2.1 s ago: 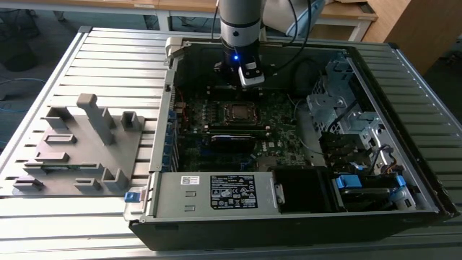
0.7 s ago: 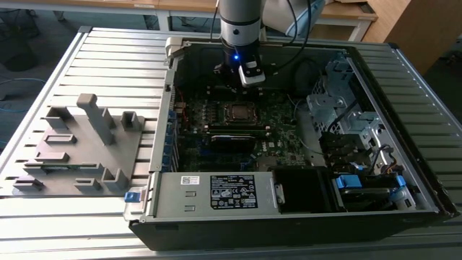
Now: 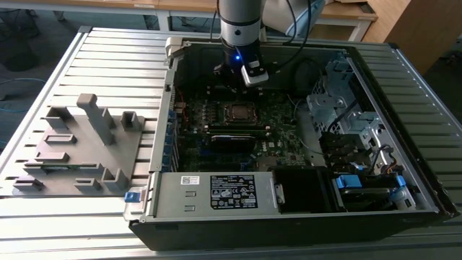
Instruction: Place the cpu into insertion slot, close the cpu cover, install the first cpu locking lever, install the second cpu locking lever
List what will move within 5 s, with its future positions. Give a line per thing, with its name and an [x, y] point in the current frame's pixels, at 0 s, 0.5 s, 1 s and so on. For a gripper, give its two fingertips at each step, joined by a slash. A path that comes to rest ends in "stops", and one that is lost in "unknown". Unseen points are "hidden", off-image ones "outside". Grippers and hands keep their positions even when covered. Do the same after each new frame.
gripper: [241, 99]/[241, 99] [241, 100]/[241, 100] [241, 102]/[241, 102] [241, 104]/[241, 104] [241, 105]/[241, 105] stops

